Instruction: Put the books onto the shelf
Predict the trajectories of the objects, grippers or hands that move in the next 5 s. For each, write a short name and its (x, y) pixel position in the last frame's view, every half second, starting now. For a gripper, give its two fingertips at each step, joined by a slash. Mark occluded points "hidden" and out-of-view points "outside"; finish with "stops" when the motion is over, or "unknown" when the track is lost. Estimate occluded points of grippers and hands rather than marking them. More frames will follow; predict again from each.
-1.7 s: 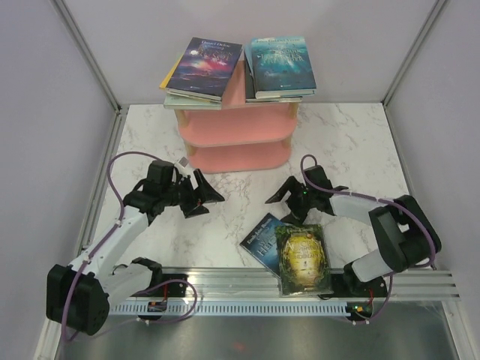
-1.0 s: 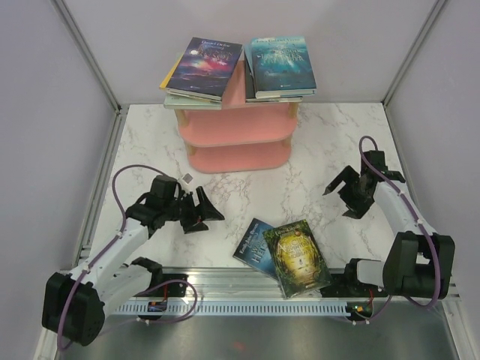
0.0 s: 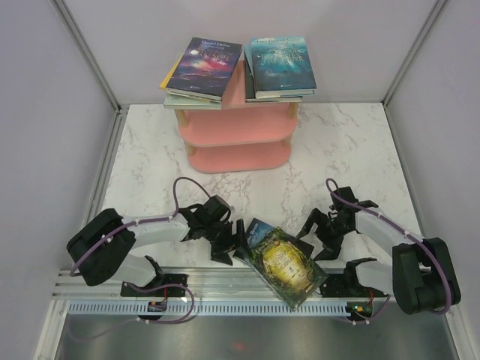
green Alice in Wonderland book: (286, 268) (264, 260) (245, 244) (241, 240) (239, 237) (239, 233) (238, 232) (235, 202) (230, 175) (224, 149) (223, 131)
blue Wuthering Heights book: (273, 251) (266, 228) (264, 215) (264, 212) (265, 212) (251, 212) stops
robot's left gripper: (233, 263)/(252, 256) (242, 238)/(260, 228) (228, 205)/(245, 196) (201, 228)/(220, 219) (212, 246)/(224, 235) (222, 233)/(227, 226) (222, 229)/(222, 228) (217, 195)/(218, 195) (209, 167)/(209, 167) (203, 150)/(203, 150) (202, 144)/(203, 143)
robot's right gripper: (295, 240)/(313, 258) (273, 244)/(292, 261) (259, 237)/(278, 251) (260, 236)/(280, 249) (255, 239)/(274, 253) (246, 240)/(263, 254) (248, 238)/(266, 251) (246, 186)/(260, 197) (246, 167)/(254, 180) (252, 166)/(260, 179) (252, 158)/(253, 161)

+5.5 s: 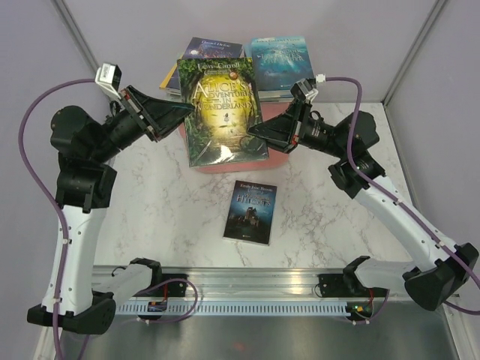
green Alice in Wonderland book: (223, 112) (205, 87) (191, 60) (196, 29) (200, 51) (202, 58) (203, 62) (202, 65) stops
robot's left gripper: (196, 107)/(196, 105) (196, 94)/(199, 82) (165, 77)/(171, 56) (133, 91)/(138, 65) (136, 101)/(142, 75) (137, 105)/(143, 79) (136, 106)/(142, 80) (138, 110)/(144, 83) (138, 113)/(144, 86) (134, 121)/(145, 98) (190, 208)/(208, 192)
robot's right gripper: (247, 132)/(247, 132) (227, 106)/(226, 107) (210, 81)/(210, 82) (215, 35)/(215, 36) (212, 68)/(212, 69) (211, 53)/(217, 72) (215, 50)/(222, 77) (220, 34)/(227, 63) (224, 20)/(227, 49) (257, 57)/(260, 70) (277, 205)/(295, 213)

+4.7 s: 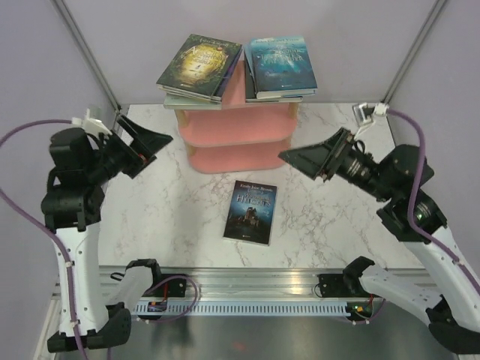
blue Wuthering Heights book: (251, 212) (251, 212) (249, 210) (250, 209) (249, 202) (246, 184) (247, 177) (260, 177) (275, 179) (275, 135) (280, 76)
robot's left gripper: (157, 154)/(171, 136) (201, 215)/(218, 200) (230, 214)/(246, 202) (250, 214)/(252, 212) (247, 211)/(249, 208) (247, 188)/(247, 185) (248, 182)/(248, 178) (246, 189)/(249, 182) (223, 198)/(232, 187) (203, 203)/(214, 189) (202, 207)/(213, 193)
robot's right gripper: (279, 148)/(286, 148) (280, 223)/(299, 234) (262, 207)/(275, 219) (260, 204)/(271, 215) (268, 204)/(279, 216) (267, 195)/(270, 204) (256, 191)/(257, 194) (270, 194)/(271, 197) (282, 198)/(285, 200) (292, 169)/(294, 171) (284, 78)/(287, 83)

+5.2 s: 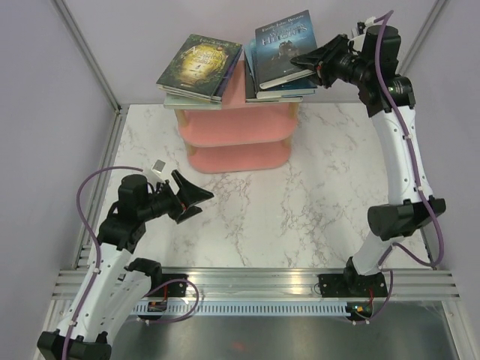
blue Wuthering Heights book: (287, 49) (283, 54) (283, 58) stops
robot's left gripper: (202, 208)/(212, 194) (200, 205)/(211, 192) (199, 200)/(211, 186) (198, 198)/(211, 184) (175, 175)/(194, 166) (150, 196)/(175, 192) (137, 189)/(161, 183) (144, 176)/(167, 172) (161, 172)/(185, 173) stops
robot's right gripper: (293, 60)/(294, 65) (290, 56)/(291, 65) (304, 48)/(311, 71) (322, 64)/(334, 82) (339, 98)/(355, 116) (327, 172)/(345, 186) (332, 173)/(352, 184) (331, 176)/(349, 187) (327, 173)/(346, 180) (312, 176)/(333, 176) (321, 187)/(345, 189)

